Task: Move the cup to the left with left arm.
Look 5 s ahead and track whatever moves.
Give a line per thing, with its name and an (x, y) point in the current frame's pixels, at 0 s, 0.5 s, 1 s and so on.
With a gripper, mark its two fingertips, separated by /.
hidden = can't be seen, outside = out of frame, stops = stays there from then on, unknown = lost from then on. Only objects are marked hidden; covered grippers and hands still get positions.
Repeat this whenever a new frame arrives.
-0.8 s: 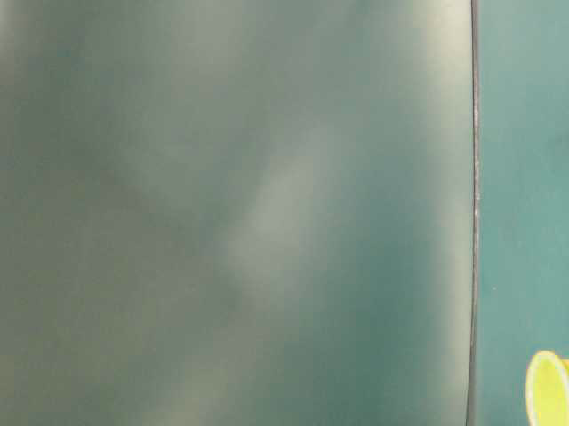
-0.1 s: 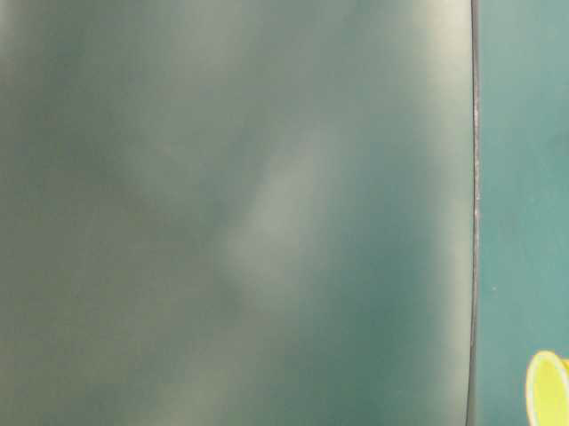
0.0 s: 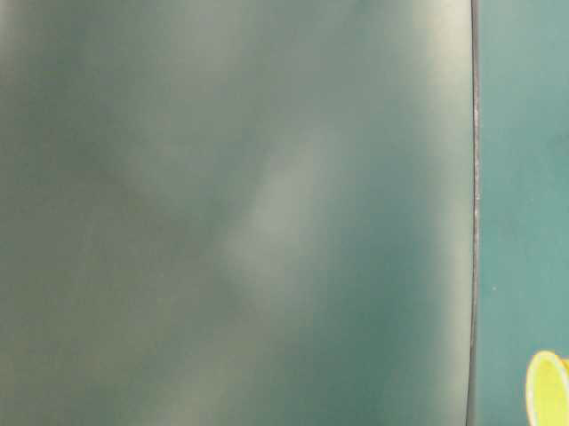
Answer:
yellow cup: (551, 391) (551, 391) (551, 391) (551, 390) (551, 382) (551, 378) (551, 383) (539, 420) hidden hidden hidden
black robot gripper: outside outside outside outside (553, 392)/(567, 424) (553, 367)/(567, 416) (553, 375)/(567, 423) outside outside outside outside

